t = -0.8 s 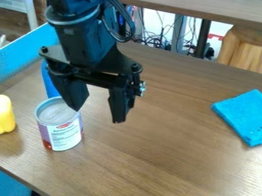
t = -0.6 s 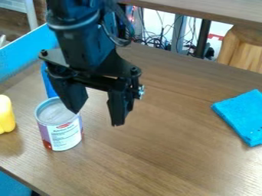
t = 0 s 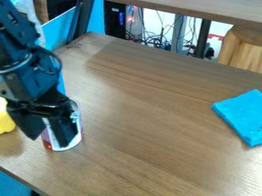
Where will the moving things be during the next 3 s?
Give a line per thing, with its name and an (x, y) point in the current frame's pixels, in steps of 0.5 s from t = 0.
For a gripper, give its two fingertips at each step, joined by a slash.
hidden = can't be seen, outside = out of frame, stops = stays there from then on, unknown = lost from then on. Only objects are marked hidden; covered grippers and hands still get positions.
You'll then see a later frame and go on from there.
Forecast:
white and purple can: (59, 124) (61, 123) (70, 121) (80, 118) (104, 109) (132, 99) (146, 93)
black robot gripper: (34, 140)/(63, 147) (4, 143)/(33, 157) (24, 137)/(51, 152) (45, 131)/(69, 147) (74, 120)/(97, 134) (104, 108)/(127, 121) (119, 103)/(142, 115)

